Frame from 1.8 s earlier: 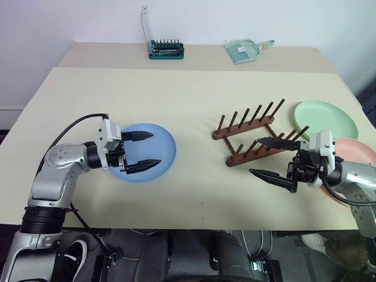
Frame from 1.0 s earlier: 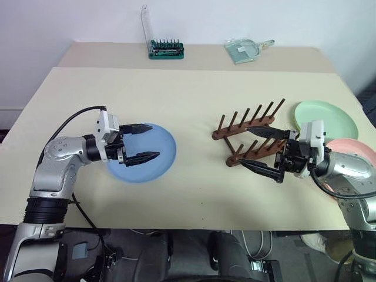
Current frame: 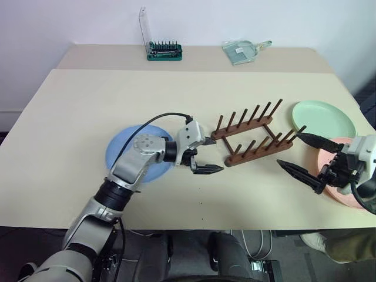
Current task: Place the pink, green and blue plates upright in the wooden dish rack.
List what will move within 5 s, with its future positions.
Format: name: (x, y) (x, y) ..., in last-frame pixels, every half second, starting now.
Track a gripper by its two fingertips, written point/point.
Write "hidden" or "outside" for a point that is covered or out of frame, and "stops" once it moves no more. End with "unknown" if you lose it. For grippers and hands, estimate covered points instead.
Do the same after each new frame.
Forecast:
wooden dish rack: (255, 136) (255, 136) (257, 142) (259, 148) (262, 153) (264, 156) (264, 157) (264, 157) (264, 157) (268, 152) (266, 145)
left gripper: (217, 142)/(224, 169) (229, 147)/(238, 169) (228, 151)/(235, 172) (227, 154)/(232, 174) (227, 159)/(230, 178) (225, 157)/(229, 179) (226, 146)/(229, 159) (242, 172)/(243, 176) (243, 187)/(244, 190) (244, 177)/(246, 180) (240, 170)/(241, 173)
right gripper: (295, 134)/(276, 160) (297, 133)/(276, 158) (297, 129)/(275, 155) (296, 126)/(274, 152) (296, 123)/(273, 150) (296, 124)/(273, 152) (292, 139)/(280, 156) (284, 174)/(282, 179) (283, 186)/(283, 188) (281, 178)/(280, 180) (279, 162)/(278, 164)

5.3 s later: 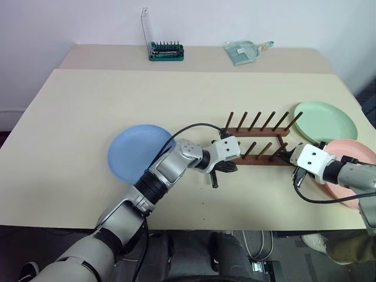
pink plate: (355, 174) (355, 174) (355, 174) (355, 174) (355, 172) (359, 153) (372, 74) (345, 80) (337, 106) (316, 122) (314, 124)
green plate: (326, 125) (326, 125) (326, 125) (326, 125) (329, 123) (333, 121) (322, 125) stops
left gripper: (236, 167)/(238, 170) (234, 168)/(236, 171) (216, 143)/(220, 160) (204, 109)/(208, 137) (204, 106)/(207, 136) (204, 106)/(207, 136) (204, 105)/(208, 135) (200, 106)/(205, 134) (199, 105)/(204, 133) (200, 105)/(206, 133) (202, 106)/(207, 134)
right gripper: (278, 152)/(277, 154) (282, 166)/(281, 168) (310, 158)/(298, 170) (340, 162)/(315, 178) (338, 178)/(319, 188) (340, 166)/(338, 168) (360, 86)/(365, 86) (367, 75)/(372, 75) (360, 99)/(364, 99) (342, 106)/(346, 107) (351, 111)/(343, 118)

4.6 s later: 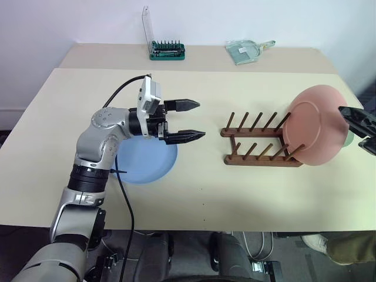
green plate: (322, 125) (320, 125) (317, 124) (317, 124) (317, 124) (340, 106) (360, 48) (342, 35) (317, 82) (306, 97) (291, 117)
left gripper: (200, 105)/(206, 133) (202, 106)/(208, 135) (204, 107)/(209, 136) (205, 110)/(211, 140) (207, 114)/(212, 145) (209, 116)/(214, 147) (209, 115)/(214, 145) (208, 114)/(213, 143) stops
right gripper: (338, 107)/(344, 107) (354, 112)/(343, 120) (369, 116)/(341, 133) (350, 123)/(333, 138) (335, 128)/(328, 136) (335, 114)/(333, 117) outside outside (344, 76)/(348, 76) (330, 93)/(335, 93) (313, 107)/(318, 107)

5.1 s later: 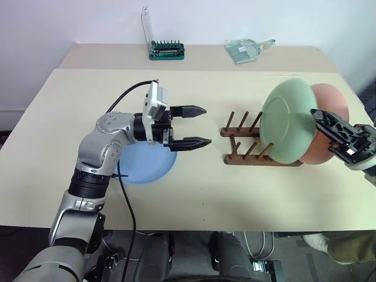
green plate: (288, 121) (286, 122) (284, 123) (284, 123) (284, 123) (284, 123) (284, 123) (284, 123) (281, 121) stops
blue plate: (142, 153) (142, 153) (142, 153) (142, 153) (142, 153) (142, 153) (144, 151) (151, 100) (182, 47) (205, 43) (217, 39)
left gripper: (207, 112)/(212, 141) (209, 111)/(214, 140) (211, 111)/(216, 140) (164, 98)/(175, 118) (121, 123)/(124, 128) (119, 144)/(116, 146) (122, 151)/(118, 152) (126, 113)/(122, 114) (159, 76)/(156, 78) (178, 74)/(175, 76) (187, 59)/(184, 65)
right gripper: (310, 110)/(315, 110) (323, 96)/(323, 101) (337, 82)/(332, 93) (299, 82)/(300, 104) (273, 91)/(276, 113) (270, 92)/(272, 113) (270, 93)/(271, 113) (257, 82)/(246, 109) (220, 80)/(215, 114) (213, 77)/(212, 103) (213, 78)/(214, 93)

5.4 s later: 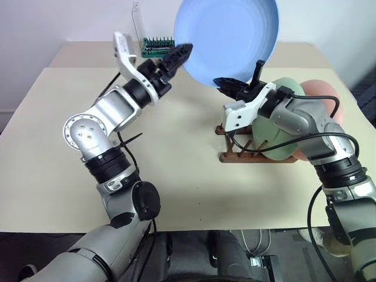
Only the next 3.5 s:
blue plate: (226, 35) (245, 31) (263, 33) (268, 60) (268, 86) (262, 103) (250, 114) (247, 120)
left gripper: (193, 44)/(189, 53) (168, 50)/(170, 63) (154, 70)/(162, 88) (155, 86)/(164, 107) (159, 90)/(167, 114) stops
right gripper: (213, 80)/(217, 86) (246, 48)/(250, 52) (285, 15)/(290, 16) (284, 33)/(288, 33) (281, 68)/(285, 68) (274, 86)/(278, 86) (266, 92)/(270, 96) (269, 88)/(272, 92)

